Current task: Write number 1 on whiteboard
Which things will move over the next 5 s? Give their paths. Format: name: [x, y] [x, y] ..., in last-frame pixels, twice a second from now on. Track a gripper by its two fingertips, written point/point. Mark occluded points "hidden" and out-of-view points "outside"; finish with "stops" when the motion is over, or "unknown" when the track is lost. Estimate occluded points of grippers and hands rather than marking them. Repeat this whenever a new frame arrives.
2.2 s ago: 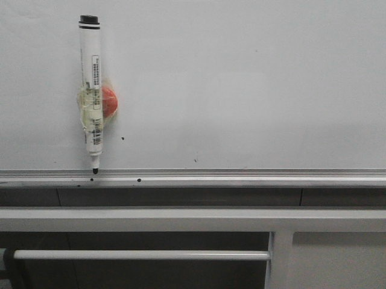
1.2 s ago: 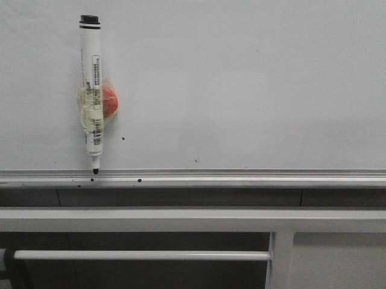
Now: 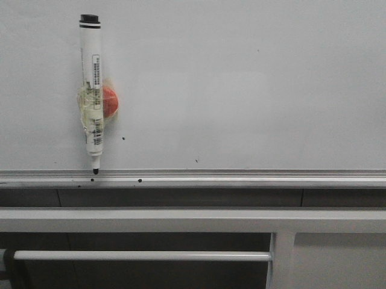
white marker with taped red magnet: [93, 94] [93, 94] [93, 94] [93, 94] [93, 94] [93, 94] [93, 94] [93, 94] [93, 94] [92, 93] [131, 102]
left gripper: outside outside outside outside outside outside [14, 94]/[0, 120] [71, 137]/[22, 171] [114, 147]/[78, 178] [121, 144]/[116, 172] [148, 154]/[155, 177]

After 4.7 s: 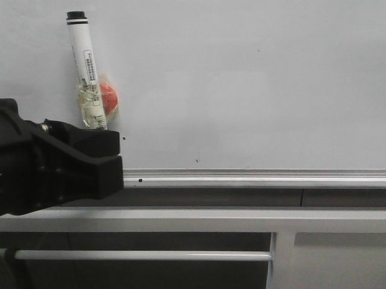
white marker with taped red magnet: [91, 93] [158, 108] [233, 99] [245, 127] [223, 137] [228, 125] [228, 124] [231, 116] [230, 117] [228, 117] [257, 83]
left gripper: [118, 144]/[121, 173] [168, 161]/[178, 180] [215, 149]/[226, 172] [198, 165]/[208, 199] [178, 164]/[186, 198] [189, 148]/[194, 179] [188, 147]/[194, 178] [193, 137]/[200, 170] [193, 136]/[201, 174] [182, 112]/[193, 171] [139, 43]/[151, 93]
right gripper: outside outside outside outside [375, 67]/[385, 99] [333, 86]/[348, 115] [280, 76]/[283, 85] [264, 93]/[267, 101] [261, 89]/[265, 97] [265, 81]/[269, 88] [270, 65]/[274, 72]

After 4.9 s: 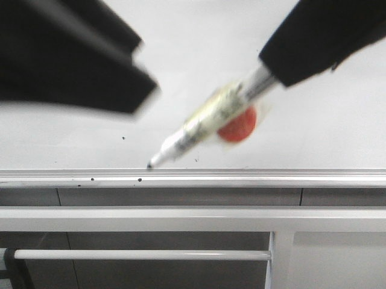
white marker with taped red magnet: [233, 100] [350, 14] [371, 23] [384, 28] [369, 40] [348, 45] [343, 37] [314, 113] [300, 174] [269, 158] [232, 124]
left gripper: [139, 43]/[151, 93] outside outside outside outside outside outside outside outside outside [184, 131]/[197, 169]
right gripper: [270, 65]/[274, 72] outside outside outside outside outside outside [339, 122]/[341, 131] [344, 159]/[349, 171] [310, 134]/[314, 144] [266, 90]/[269, 98]

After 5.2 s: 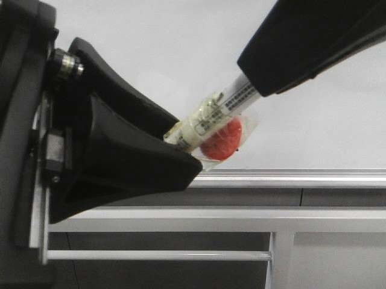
white marker with taped red magnet: [218, 110] [217, 108] [216, 106] [188, 97] [119, 75] [50, 53] [65, 76] [101, 112] [109, 98] [109, 91] [109, 91]
left gripper: [184, 131]/[197, 169] [183, 133]/[195, 167] [182, 135]/[193, 164] [162, 130]/[163, 158] [114, 116]/[92, 146] [67, 102]/[21, 135] [83, 124]/[57, 165] [116, 156]/[119, 206] [123, 138]/[133, 177] [127, 131]/[142, 162] [128, 131]/[145, 161]

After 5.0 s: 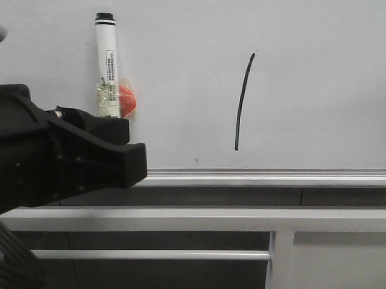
left gripper: [128, 131]/[145, 161] [127, 130]/[132, 160] [125, 128]/[119, 160] [53, 114]/[28, 142] [16, 114]/[0, 130] [15, 86]/[0, 101] [0, 49]/[0, 63] outside outside outside outside

